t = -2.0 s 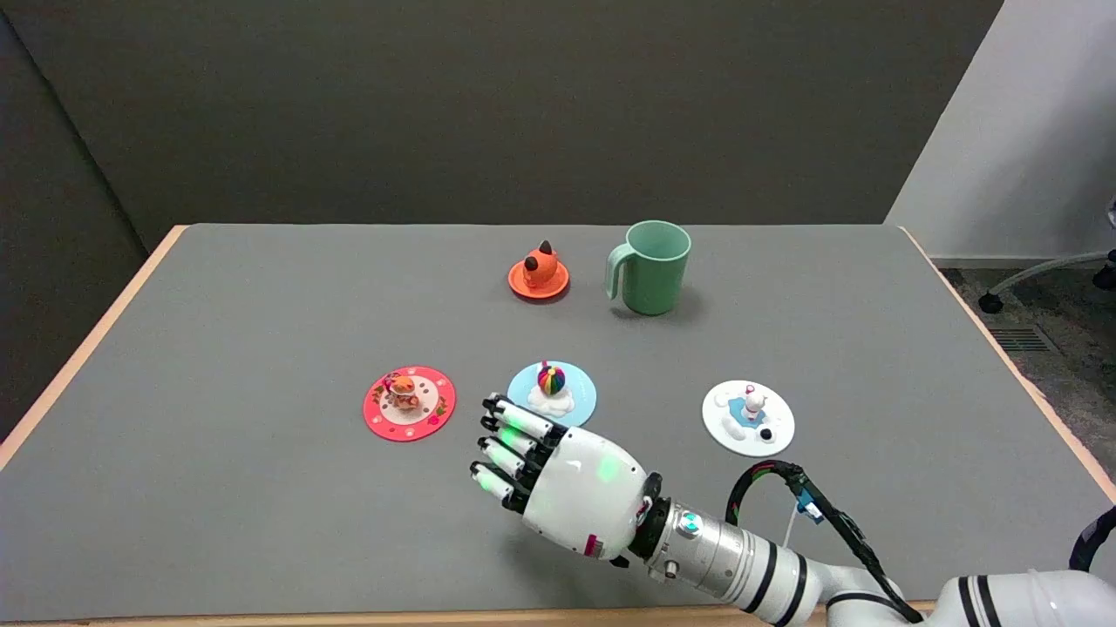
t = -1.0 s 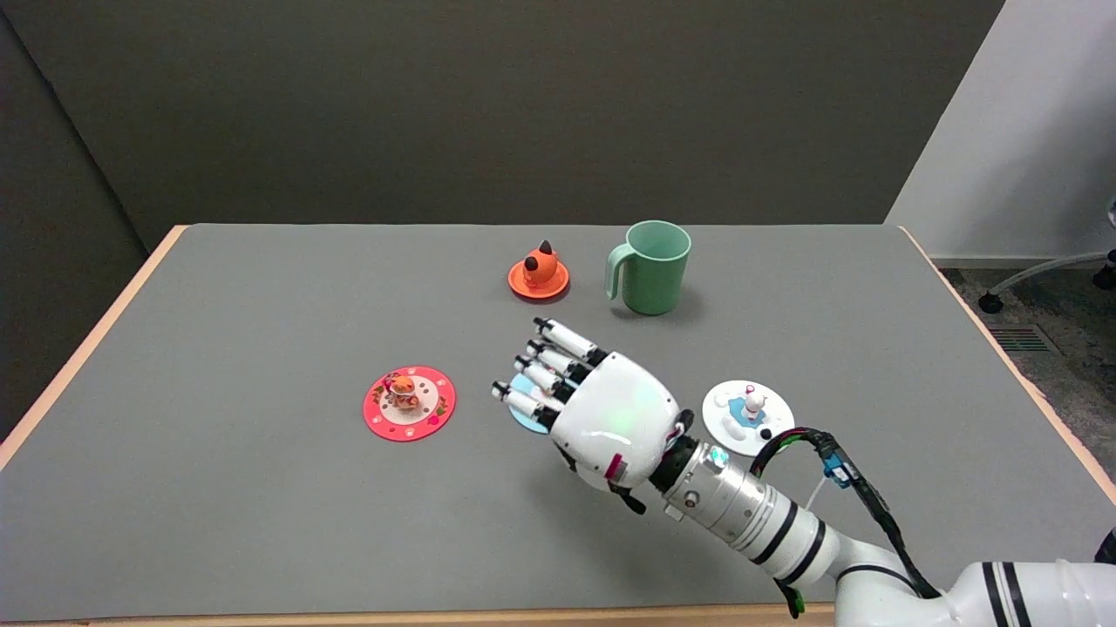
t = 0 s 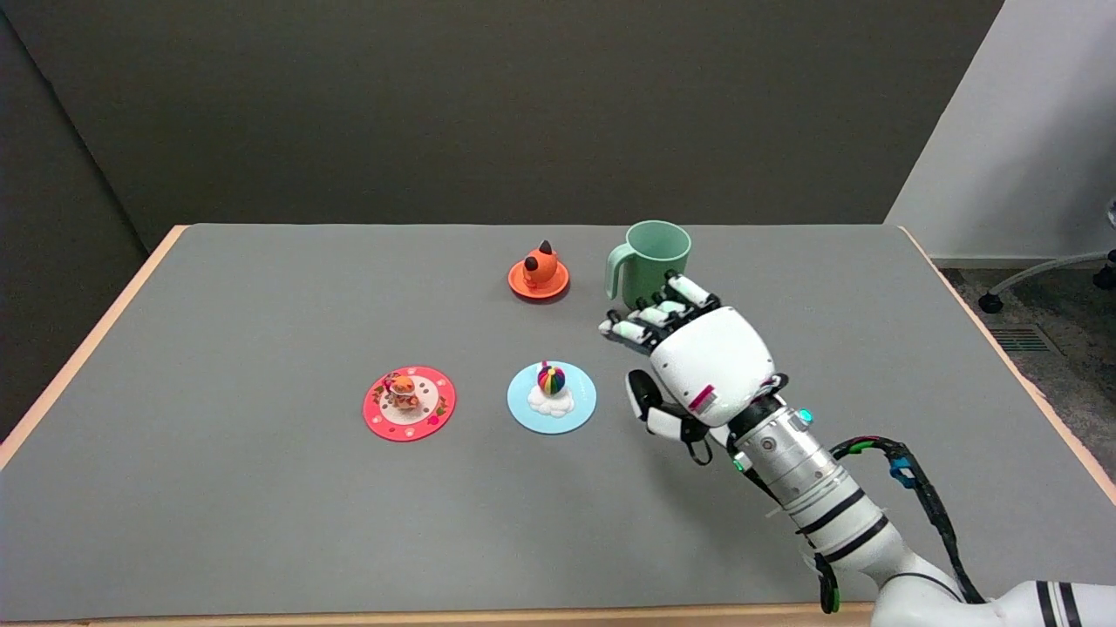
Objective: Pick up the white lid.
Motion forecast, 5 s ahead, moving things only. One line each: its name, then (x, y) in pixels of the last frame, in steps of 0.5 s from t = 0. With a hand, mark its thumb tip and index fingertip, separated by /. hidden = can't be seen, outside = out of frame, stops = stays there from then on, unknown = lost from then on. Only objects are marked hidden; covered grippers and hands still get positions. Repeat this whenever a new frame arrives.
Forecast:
white robot hand: (636, 376)/(603, 327) (669, 366)/(643, 317) (700, 368)/(678, 321) (724, 381)/(706, 329) (744, 397)/(732, 333) (752, 405)/(743, 342) (757, 409)/(746, 353) (761, 413)/(745, 366) (759, 417)/(740, 378) (759, 418)/(739, 388) (764, 418)/(742, 391)

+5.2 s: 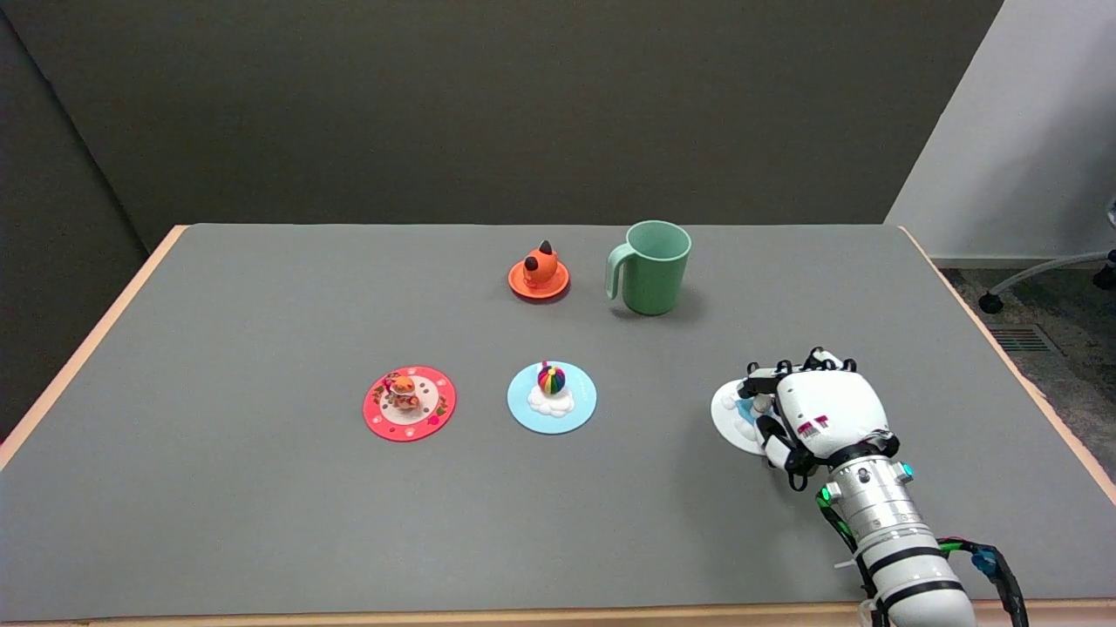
white lid with unicorn knob: (757, 416) (759, 415) (759, 415) (756, 415) (745, 415) (739, 416) (739, 416) (734, 414) stops
white robot hand: (765, 418)/(743, 392) (771, 414)/(747, 388) (777, 412)/(752, 385) (778, 410)/(748, 387) (764, 408)/(731, 387) (757, 411)/(725, 389) (757, 411)/(727, 393) (755, 405)/(723, 385) (752, 398)/(718, 375) (759, 388)/(724, 359) (767, 376)/(732, 341)

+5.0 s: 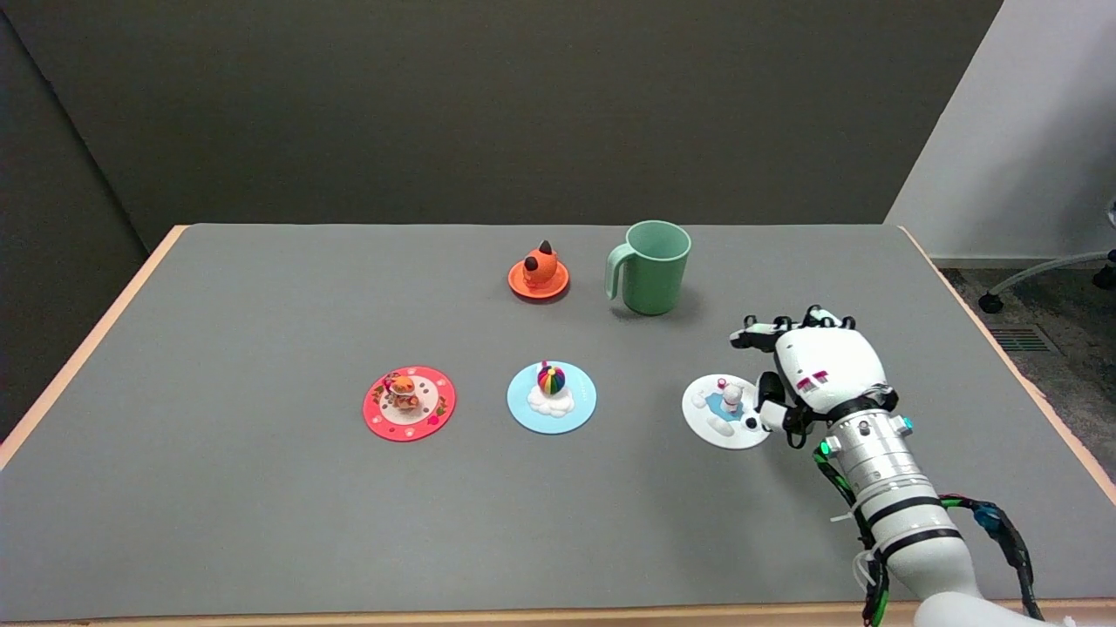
white robot hand: (767, 376)/(732, 341) (763, 378)/(726, 343) (758, 380)/(720, 344) (753, 381)/(713, 345) (750, 392)/(709, 352) (746, 402)/(704, 359) (746, 411)/(708, 372) (744, 412)/(712, 377) (745, 406)/(715, 374) (749, 405)/(724, 381) (750, 406)/(729, 389)

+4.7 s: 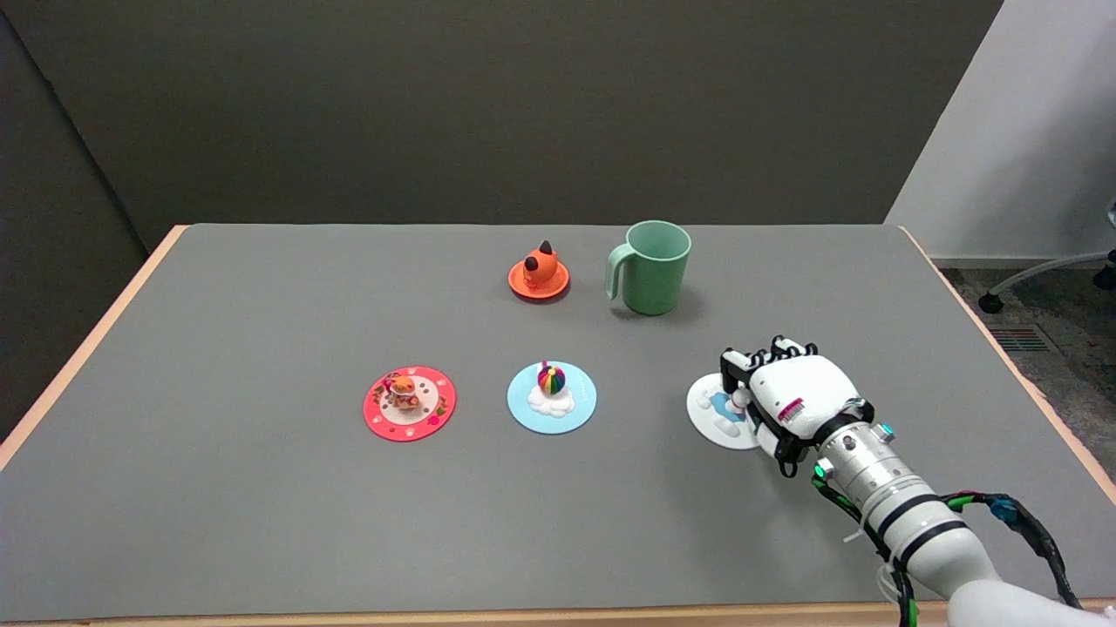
white lid with unicorn knob: (732, 409) (732, 411) (708, 403) (687, 382) (680, 369) (680, 354) (691, 345) (707, 329) (721, 308) (730, 285) (738, 268)
white robot hand: (750, 406)/(729, 388) (750, 406)/(729, 390) (728, 400)/(706, 383) (708, 387)/(691, 365) (699, 378)/(687, 355) (699, 362)/(689, 340) (706, 354)/(699, 329) (720, 336)/(715, 312) (735, 316)/(728, 291) (744, 293)/(737, 269) (752, 276)/(745, 250)

